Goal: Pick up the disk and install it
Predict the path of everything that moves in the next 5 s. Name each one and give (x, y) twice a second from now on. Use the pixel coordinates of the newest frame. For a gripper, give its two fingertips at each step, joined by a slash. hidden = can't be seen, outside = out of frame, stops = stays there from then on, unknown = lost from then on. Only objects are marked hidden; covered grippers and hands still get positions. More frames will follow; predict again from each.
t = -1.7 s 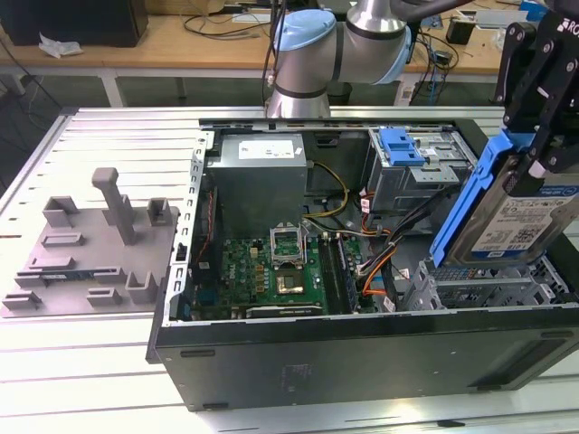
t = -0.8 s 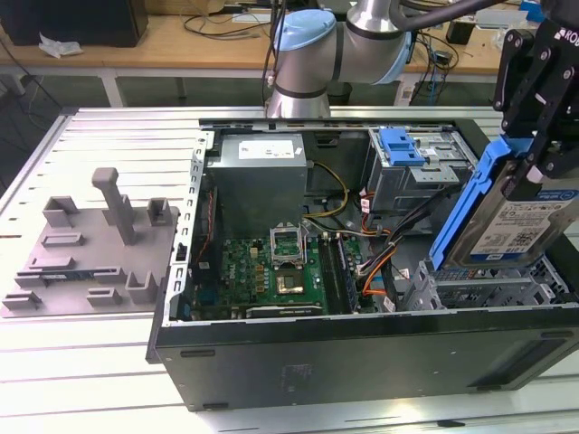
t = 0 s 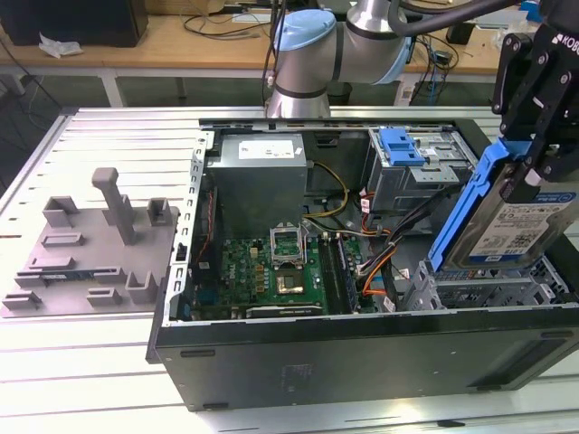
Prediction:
hard disk in blue caddy: (513, 212) (512, 214) (511, 215) (511, 217) (510, 219) (508, 221) (506, 225) (503, 231) (500, 236) (499, 240) (497, 243)
gripper: (498, 178)/(512, 200) (498, 179)/(512, 202) (497, 181)/(511, 203) (496, 183)/(510, 205) (495, 185)/(509, 207) (494, 186)/(508, 209) (492, 190)/(506, 212) (488, 197)/(501, 219) (485, 202)/(497, 224) (483, 205)/(495, 227) (481, 209)/(493, 231)

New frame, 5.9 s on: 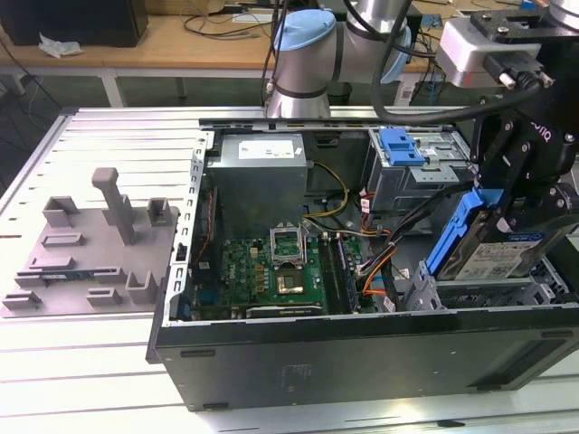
hard disk in blue caddy: (494, 250) (492, 253) (490, 256) (475, 278) (461, 298) stops
gripper: (478, 216)/(489, 238) (475, 220)/(487, 242) (474, 224)/(485, 245) (472, 224)/(486, 251) (471, 222)/(488, 255) (471, 222)/(488, 255) (471, 222)/(488, 255) (471, 222)/(487, 255) (470, 223)/(488, 254) (473, 227)/(494, 255) (474, 226)/(497, 249)

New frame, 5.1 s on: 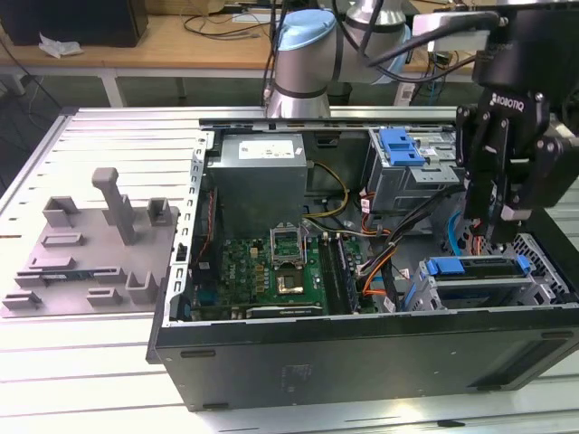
gripper: (474, 223)/(497, 245) (473, 213)/(496, 232) (481, 210)/(504, 229) (495, 205)/(520, 222) (506, 202)/(532, 218) (505, 200)/(530, 216) (505, 197)/(531, 209) (500, 194)/(524, 205) (494, 196)/(514, 207) (494, 194)/(512, 205) (492, 188)/(509, 198)

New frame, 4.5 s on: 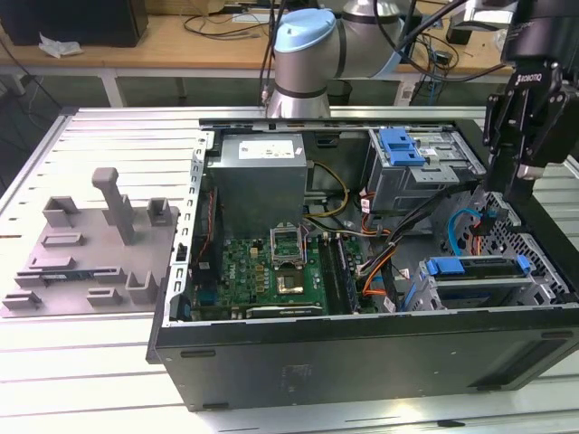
gripper: (494, 194)/(512, 205) (492, 188)/(509, 198) (502, 183)/(519, 192) (501, 185)/(517, 194) (503, 191)/(511, 195) (501, 195)/(508, 199) (499, 201)/(507, 205) (497, 205)/(504, 210) (495, 208)/(502, 213) stops

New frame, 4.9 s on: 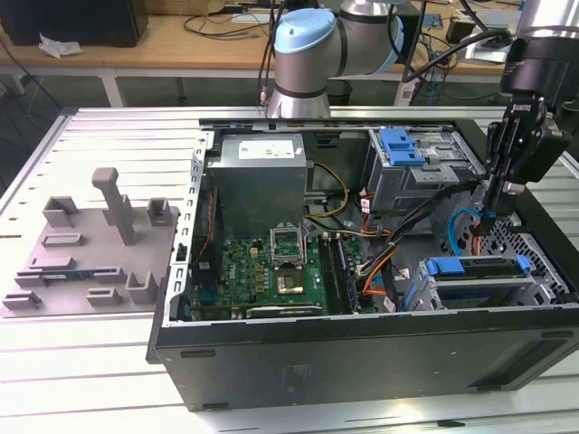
black SATA power connector: (484, 226) (484, 226) (484, 226) (484, 226) (485, 226) (488, 227) (492, 228) (497, 230) (498, 234) stops
gripper: (493, 209)/(499, 214) (493, 211)/(499, 215) (493, 211)/(499, 216) (495, 214)/(497, 215) (495, 214)/(497, 215) (496, 213)/(498, 215) (498, 218)/(500, 219) (503, 226)/(506, 228) (504, 231)/(506, 233) (504, 235)/(506, 237) (505, 239)/(507, 242)

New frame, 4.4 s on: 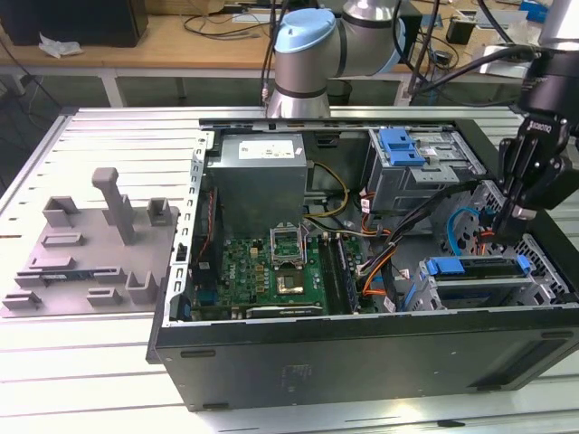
gripper: (504, 234)/(506, 237) (505, 238)/(507, 241) (505, 240)/(507, 243) (503, 238)/(505, 242) (502, 236)/(504, 239) (500, 236)/(502, 239) (498, 239)/(500, 242) (499, 241)/(501, 245) (500, 243)/(503, 246) stops

